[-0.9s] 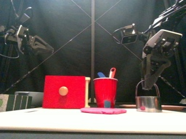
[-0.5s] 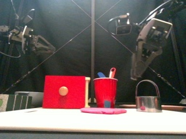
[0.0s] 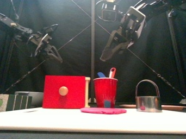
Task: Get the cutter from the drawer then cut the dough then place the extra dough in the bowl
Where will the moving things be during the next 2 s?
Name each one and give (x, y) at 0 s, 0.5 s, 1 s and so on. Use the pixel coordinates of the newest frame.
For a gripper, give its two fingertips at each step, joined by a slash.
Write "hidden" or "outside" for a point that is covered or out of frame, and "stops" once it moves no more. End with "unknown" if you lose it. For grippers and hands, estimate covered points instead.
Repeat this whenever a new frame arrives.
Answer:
left gripper: (62, 62)/(61, 62) (70, 69)/(69, 70) (71, 80)/(69, 80) (71, 87)/(70, 87) (71, 89)/(69, 89)
right gripper: (103, 61)/(101, 59) (87, 72)/(85, 70) (74, 83)/(73, 82) (64, 92)/(65, 91) (60, 95)/(63, 95)

